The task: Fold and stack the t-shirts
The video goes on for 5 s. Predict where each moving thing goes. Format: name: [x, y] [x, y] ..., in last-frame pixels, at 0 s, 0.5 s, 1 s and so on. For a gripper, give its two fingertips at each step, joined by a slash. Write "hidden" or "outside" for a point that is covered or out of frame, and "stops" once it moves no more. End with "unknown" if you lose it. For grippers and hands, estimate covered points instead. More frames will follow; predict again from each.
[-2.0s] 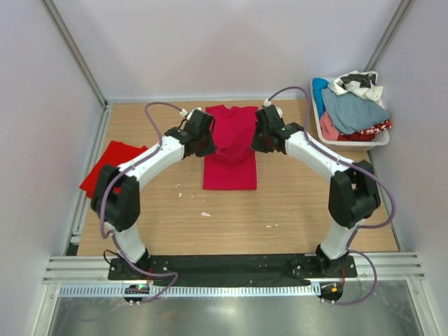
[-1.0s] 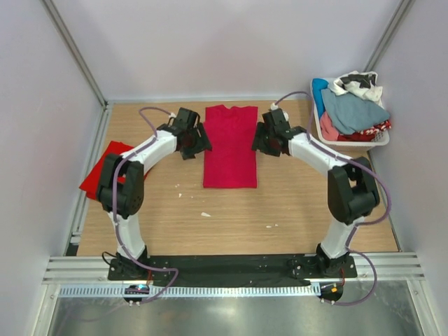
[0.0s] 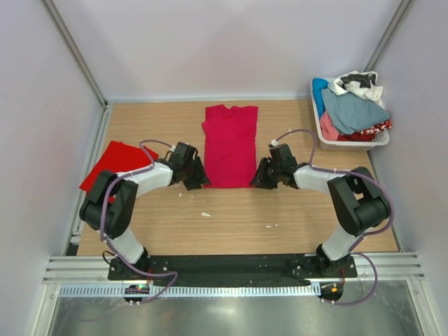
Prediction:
crimson pink t-shirt: [230, 147] [230, 149] [232, 177] [233, 186] [235, 178] [235, 175] [235, 172] [235, 168] stops
robot's left gripper: [202, 186]/[210, 183] [208, 188]/[208, 188] [206, 215]/[206, 215] [209, 219]/[209, 219] [214, 198]/[214, 198] [211, 178]/[211, 178] [208, 165]/[208, 165] [205, 156]/[212, 152] [196, 160]/[206, 153] [198, 179]/[210, 172] [203, 178]/[213, 171]
robot's right gripper: [250, 184]/[255, 186] [253, 188]/[254, 188] [256, 217]/[256, 217] [266, 212]/[266, 212] [268, 187]/[268, 187] [264, 165]/[264, 165] [258, 152]/[258, 152] [248, 139]/[260, 140] [252, 144]/[266, 146] [257, 159]/[269, 163] [253, 159]/[260, 163]

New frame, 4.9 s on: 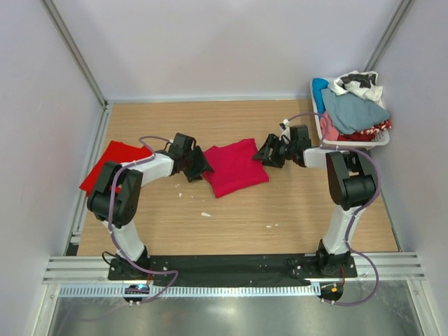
crimson pink t-shirt: [234, 167] [234, 167] [234, 167] [234, 167] [233, 168] [245, 169] [261, 171] stops
folded red t-shirt: [119, 173] [119, 173] [119, 173] [119, 173] [119, 173] [143, 176] [174, 180] stops
robot's left gripper: [203, 178]/[213, 171] [167, 169]/[177, 162] [147, 158]/[157, 154] [148, 160]/[156, 159] [153, 162]/[153, 162] [183, 168]/[183, 168] [198, 203]/[213, 208] [221, 175]/[242, 173] [231, 176]/[247, 170] [234, 172]/[245, 168] [241, 164]/[241, 164]
robot's right gripper: [253, 159]/[262, 163] [256, 164]/[256, 165] [255, 164]/[256, 165] [255, 165]/[256, 165] [255, 165]/[256, 166] [262, 166]/[263, 167] [285, 173]/[286, 173] [286, 170]/[298, 178] [283, 168]/[291, 174] [283, 170]/[288, 174] [281, 170]/[281, 171]

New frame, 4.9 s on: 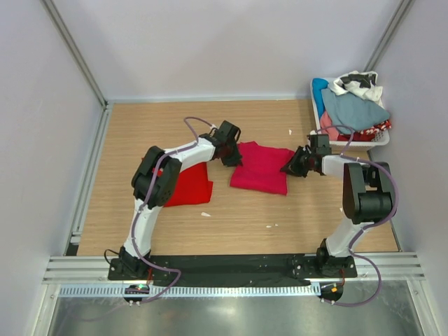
crimson pink t-shirt: [260, 168] [255, 169] [250, 171] [238, 174] [213, 177] [187, 180] [172, 184] [173, 187] stops
robot's left gripper: [241, 165]/[241, 165] [231, 167]/[232, 167] [232, 167]/[232, 167] [228, 158]/[228, 158] [189, 160]/[189, 160] [153, 172]/[154, 172] [148, 181]/[148, 181] [138, 190]/[156, 182] [145, 184]/[155, 179] [138, 188]/[153, 178] [137, 188]/[147, 179]
robot's right gripper: [281, 171]/[282, 171] [272, 163]/[273, 163] [267, 163]/[268, 163] [257, 163]/[258, 163] [224, 158]/[225, 159] [194, 169]/[195, 169] [190, 173]/[191, 173] [188, 178]/[203, 179] [187, 172]/[200, 174] [184, 170]/[193, 171] [185, 171]/[194, 171]

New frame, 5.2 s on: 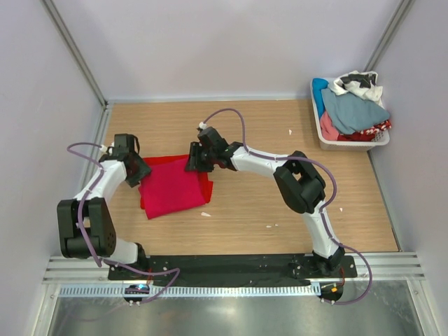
crimson pink t-shirt: [172, 188] [172, 188] [171, 185] [170, 180] [170, 178] [170, 178] [170, 178] [170, 178] [170, 178] [170, 178] [160, 179]
folded red t-shirt: [176, 180] [176, 180] [175, 180] [175, 179] [174, 178] [174, 178] [174, 178] [174, 178] [174, 178] [174, 178] [164, 178]
robot's left gripper: [140, 182]/[148, 174] [144, 179]/[146, 177] [144, 175]/[144, 175] [144, 165]/[144, 165] [144, 161]/[151, 155] [136, 158]/[148, 148] [143, 165]/[156, 156] [145, 172]/[158, 163] [155, 177]/[168, 169] [205, 178]/[218, 176] [207, 181]/[219, 178]
robot's right gripper: [185, 171]/[194, 171] [186, 171]/[193, 171] [188, 169]/[189, 169] [190, 164]/[191, 164] [189, 165]/[202, 165] [192, 160]/[211, 160] [185, 160]/[202, 163] [182, 162]/[199, 165] [192, 150]/[213, 149] [269, 151]/[291, 157] [277, 163]/[299, 169]

